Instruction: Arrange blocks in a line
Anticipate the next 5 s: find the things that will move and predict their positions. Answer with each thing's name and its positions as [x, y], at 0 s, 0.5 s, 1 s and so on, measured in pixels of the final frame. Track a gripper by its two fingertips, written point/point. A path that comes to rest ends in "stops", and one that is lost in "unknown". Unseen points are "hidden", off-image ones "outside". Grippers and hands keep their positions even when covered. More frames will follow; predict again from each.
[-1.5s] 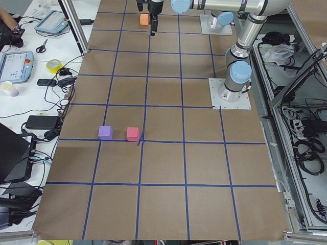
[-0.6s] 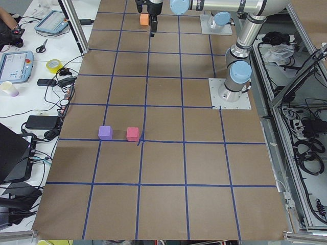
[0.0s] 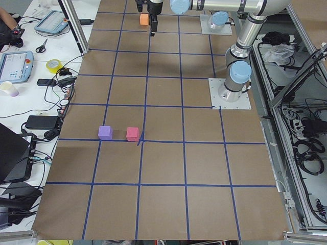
orange block: [145, 19] [145, 19] [145, 19] [144, 22] [141, 32] [137, 42] [136, 49] [137, 51] stops
robot's right gripper: [141, 9]/[143, 2] [141, 19]/[143, 12] [143, 22]/[145, 16] [143, 22]/[144, 18] [141, 28]/[142, 24] [138, 44]/[139, 40] [135, 54]/[137, 49] [137, 55]/[138, 50] [137, 55]/[138, 51] [137, 56]/[138, 50] [135, 47]/[137, 40]

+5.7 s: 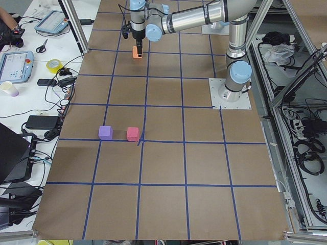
orange block: [137, 52] [137, 52] [137, 52] [137, 52] [137, 53] [135, 54] [129, 75] [123, 96] [121, 106] [119, 113] [117, 121]
robot's left gripper: [140, 57]/[139, 48] [132, 53]/[133, 45] [135, 52]/[137, 44] [134, 55]/[137, 48] [137, 57]/[138, 51] [135, 57]/[136, 52] [124, 76]/[123, 70] [124, 101]/[122, 95] [123, 114]/[122, 108] [121, 118]/[121, 112] [117, 125]/[118, 118]
robot's right gripper: [147, 8]/[148, 1] outside outside outside outside outside stops

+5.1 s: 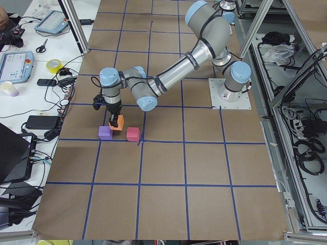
orange block: [117, 122] [115, 126] [115, 129] [116, 130] [117, 132] stops
robot's left gripper: [116, 127]/[118, 120] [112, 131]/[114, 123] [114, 134]/[115, 126] [115, 135]/[116, 128] [117, 136]/[118, 128] [118, 137]/[119, 129] [118, 137]/[119, 130] [118, 137]/[120, 130] [118, 138]/[119, 130] [117, 140]/[119, 127] [115, 126]/[118, 113]

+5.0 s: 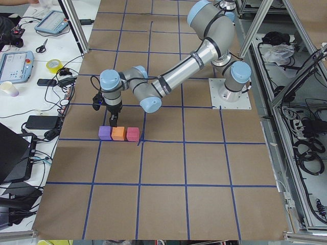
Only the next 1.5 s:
robot's left gripper: [115, 127]/[118, 113] [135, 97]/[136, 83] [145, 75]/[145, 62] [144, 43]/[144, 33]

